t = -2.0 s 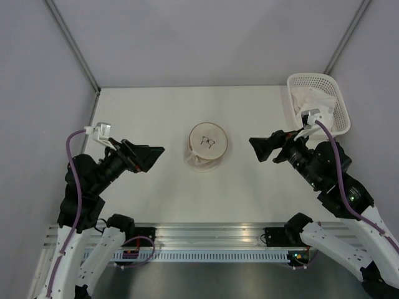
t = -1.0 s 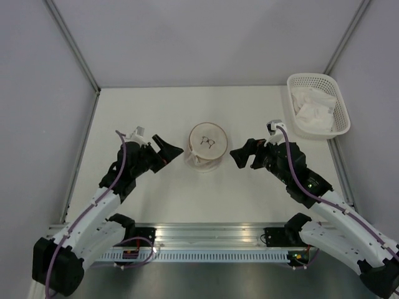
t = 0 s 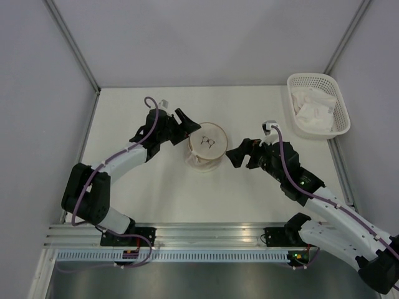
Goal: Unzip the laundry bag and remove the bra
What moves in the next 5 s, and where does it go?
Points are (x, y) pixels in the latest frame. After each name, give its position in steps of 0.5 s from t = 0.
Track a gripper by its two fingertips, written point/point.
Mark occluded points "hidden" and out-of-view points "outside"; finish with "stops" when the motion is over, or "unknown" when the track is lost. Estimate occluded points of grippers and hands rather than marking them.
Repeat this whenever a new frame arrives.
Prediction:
robot's left gripper: (189, 135)/(200, 126) (187, 146)/(199, 139) (193, 152)/(203, 145) (201, 148)/(201, 148) (208, 148)/(208, 148) (210, 149)/(210, 149) (211, 150)/(211, 150) (212, 150)/(212, 150) (212, 150)/(212, 150) (206, 147)/(206, 147) (203, 143)/(203, 143)
robot's right gripper: (227, 152)/(244, 150) (226, 154)/(243, 152) (225, 156)/(241, 154) (223, 157)/(230, 156) (212, 169)/(219, 168) (210, 164)/(217, 162) (211, 164)/(218, 162) (212, 163)/(215, 163) (215, 162)/(215, 162) (218, 162)/(218, 162) (221, 164)/(221, 164)

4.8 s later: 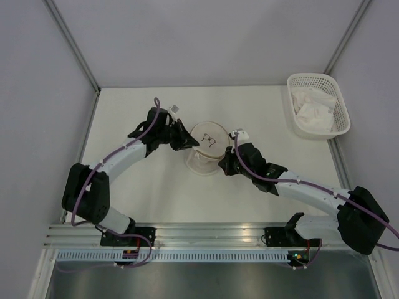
white mesh laundry bag: (208, 148) (209, 149) (209, 149) (207, 151) (207, 160) (205, 163) (200, 156) (201, 151) (205, 150) (207, 149) (205, 157)
robot's left gripper: (198, 144)/(198, 144) (202, 145)/(202, 145) (185, 150)/(200, 146) (200, 173)/(214, 165) (194, 171)/(208, 159) (197, 165)/(205, 158) (195, 146)/(195, 146) (195, 144)/(195, 144) (197, 144)/(206, 139) (176, 142)/(191, 135) (173, 165)/(186, 155)
robot's right gripper: (220, 163)/(220, 163) (224, 165)/(224, 165) (226, 164)/(226, 164) (219, 167)/(219, 167) (206, 175)/(206, 175) (205, 179)/(205, 179) (209, 175)/(209, 175) (220, 170)/(220, 170) (229, 165)/(229, 165) (223, 169)/(223, 169) (208, 175)/(208, 175)

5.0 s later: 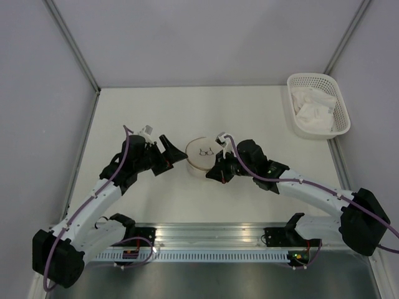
white mesh laundry bag: (204, 158) (203, 166) (207, 163) (208, 155) (208, 150) (209, 151) (207, 156) (207, 162) (208, 166) (209, 170) (210, 171)
robot's left gripper: (173, 165)/(186, 155) (189, 167)/(201, 155) (199, 161)/(199, 161) (195, 148)/(195, 148) (198, 144)/(198, 144) (187, 147)/(200, 139) (182, 168)/(195, 160) (188, 177)/(202, 168) (191, 176)/(205, 167) (191, 158)/(196, 155) (194, 155)/(195, 154)
robot's right gripper: (207, 175)/(207, 175) (200, 180)/(200, 180) (202, 179)/(202, 179) (211, 171)/(211, 171) (228, 165)/(228, 165) (233, 161)/(233, 161) (216, 172)/(216, 172) (203, 183)/(203, 183) (203, 184)/(203, 184) (206, 183)/(206, 183) (209, 182)/(209, 182)

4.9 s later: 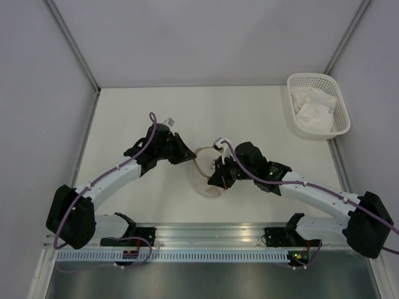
white mesh laundry bag: (210, 172) (206, 165) (206, 162) (208, 160) (208, 158) (207, 158) (207, 159) (208, 159) (209, 159) (213, 160) (217, 161)
robot's left gripper: (194, 156)/(195, 155) (188, 148)/(188, 148) (188, 148)/(188, 148) (188, 147)/(188, 147) (187, 148)/(190, 146) (177, 154)/(186, 148) (163, 157)/(174, 149) (163, 161)/(174, 153) stops
robot's right gripper: (208, 182)/(208, 182) (215, 177)/(215, 177) (220, 173)/(220, 173) (228, 166)/(228, 166) (225, 169)/(239, 164) (216, 168)/(231, 160) (199, 154)/(204, 151) (194, 155)/(197, 153) (196, 155)/(196, 155) (219, 137)/(219, 137) (248, 154)/(259, 157)

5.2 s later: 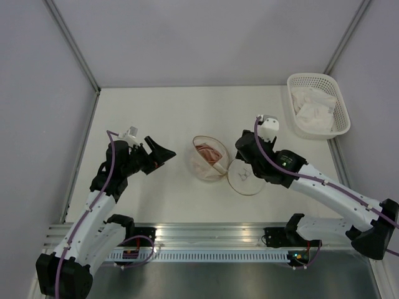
white mesh laundry bag: (227, 166) (227, 166) (227, 166) (227, 166) (229, 165) (230, 164) (231, 164) (233, 162) (234, 157) stops
pink bra: (208, 157) (208, 157) (208, 157) (208, 157) (209, 156) (211, 154) (215, 146) (226, 129) (258, 91) (294, 80) (317, 79)
robot's right gripper: (242, 147)/(257, 150) (210, 145)/(221, 143) (207, 147)/(215, 145) (211, 153)/(214, 153) (212, 151)/(220, 149) (216, 156)/(216, 156) (217, 137)/(217, 137) (229, 109)/(229, 109) (274, 57)/(274, 57) (321, 49)/(321, 49) (344, 43)/(344, 43)

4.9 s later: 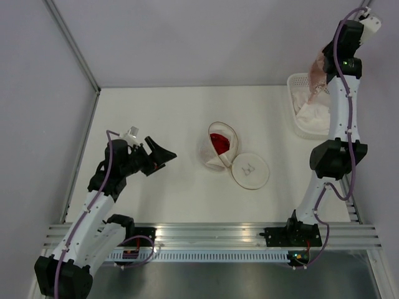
pink bra: (320, 75) (307, 94) (305, 98) (306, 97) stops
robot's right gripper: (338, 48)/(338, 48) (324, 79)/(324, 79) (319, 87)/(319, 87) (319, 91)/(329, 101) (299, 58)/(313, 67) (231, 113)/(243, 113) (217, 137)/(228, 135) (215, 140)/(223, 139) (211, 152)/(219, 150) (215, 157)/(215, 157) (219, 136)/(219, 136)

